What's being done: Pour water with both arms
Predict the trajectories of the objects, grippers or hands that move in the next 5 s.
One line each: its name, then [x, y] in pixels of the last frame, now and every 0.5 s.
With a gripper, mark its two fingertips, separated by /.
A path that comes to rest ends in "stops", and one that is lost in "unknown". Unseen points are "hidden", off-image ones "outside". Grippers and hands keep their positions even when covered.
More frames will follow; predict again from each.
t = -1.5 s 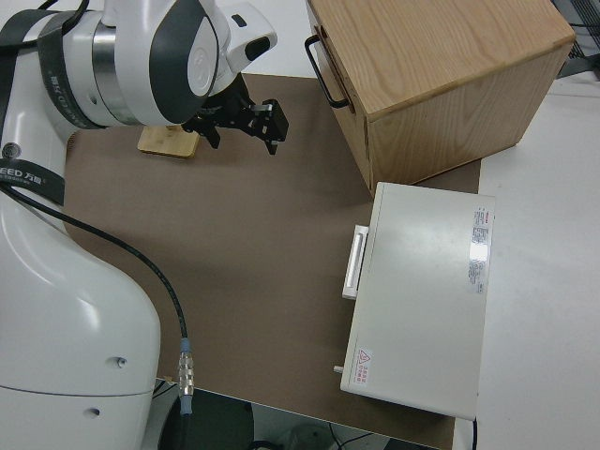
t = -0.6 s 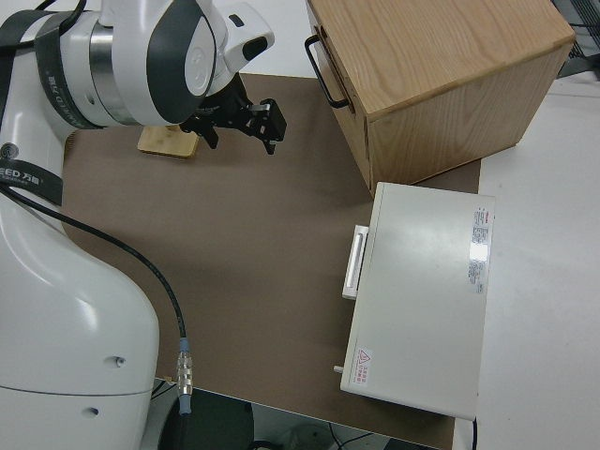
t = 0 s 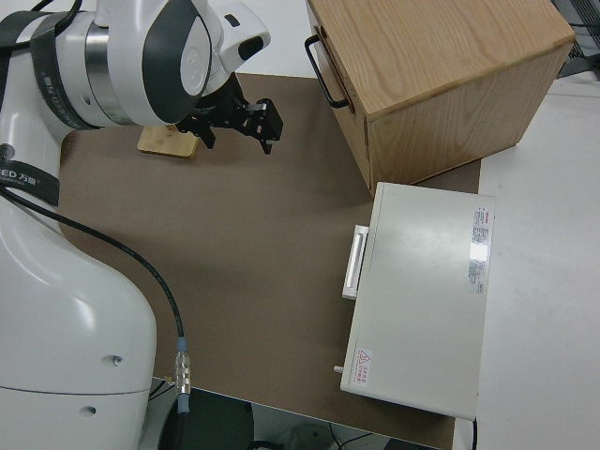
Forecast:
pink mug: hidden hidden hidden [168, 88] [168, 88] [168, 88] [168, 88] [168, 88] [168, 88] [170, 87] [191, 104]
robot's right gripper: [253, 148]/[201, 146] [224, 138]/[179, 140] [211, 123]/[170, 126] [192, 107]/[155, 113] [188, 82]/[150, 88] [190, 79]/[155, 85] [191, 80]/[161, 85] [181, 83]/[178, 84] [181, 83]/[178, 84] [196, 84]/[193, 85] [226, 87]/[223, 87]

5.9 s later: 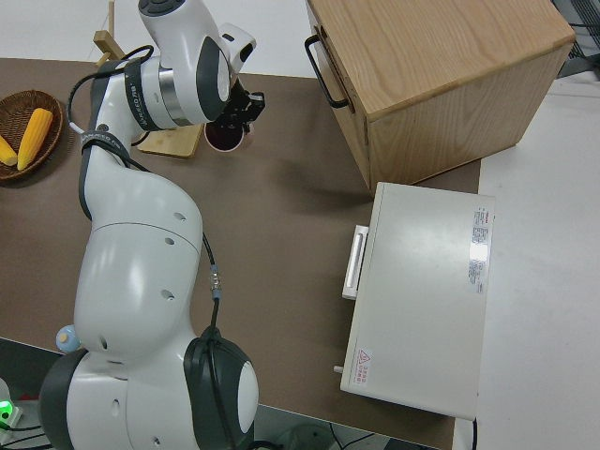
pink mug: [228, 133] [170, 164] [113, 195] [94, 197] [81, 195] [71, 194] stops
robot's right gripper: [247, 140]/[244, 141] [175, 184]/[172, 184] [110, 206]/[107, 205] [83, 217]/[80, 216] [83, 207]/[80, 206] [84, 201]/[69, 194] [85, 192]/[52, 176] [117, 162]/[80, 143] [219, 152]/[176, 143] [262, 153]/[214, 150] [262, 157]/[213, 150]

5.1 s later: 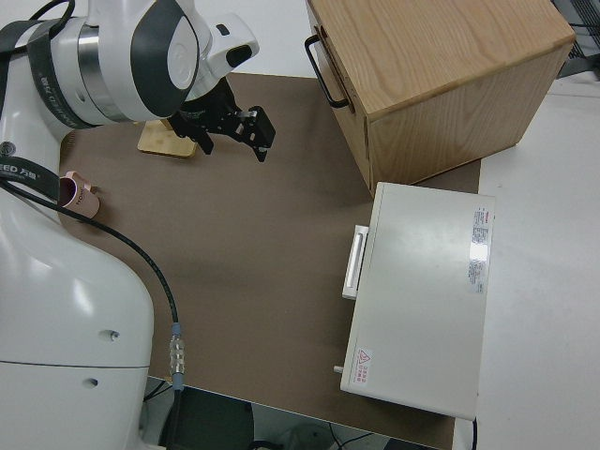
robot's left gripper: outside [28, 230]/[11, 223] [47, 234]/[31, 226] [36, 232]/[20, 225] [36, 228]/[19, 221] [35, 231]/[19, 224] [38, 234]/[22, 227] [35, 230]/[18, 224] [38, 228]/[21, 222] [34, 225]/[16, 219] [23, 219]/[4, 213]

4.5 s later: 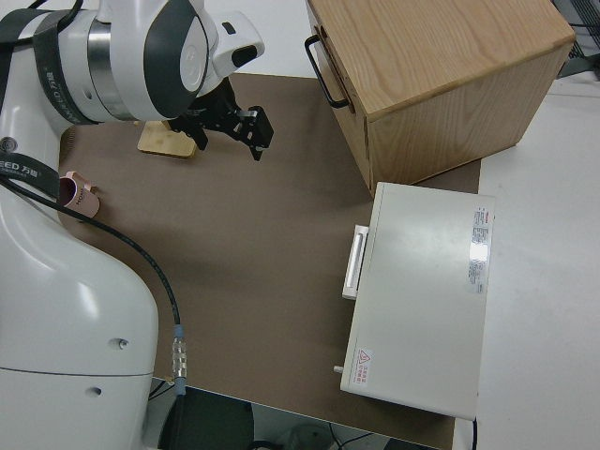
robot's left gripper: [34, 225]/[16, 219] [23, 219]/[4, 213] [29, 226]/[11, 219] [27, 231]/[9, 224] [26, 231]/[7, 224] [30, 231]/[11, 225] [36, 225]/[17, 219] [36, 228]/[16, 222] [40, 235]/[21, 229] [32, 243]/[13, 237] outside

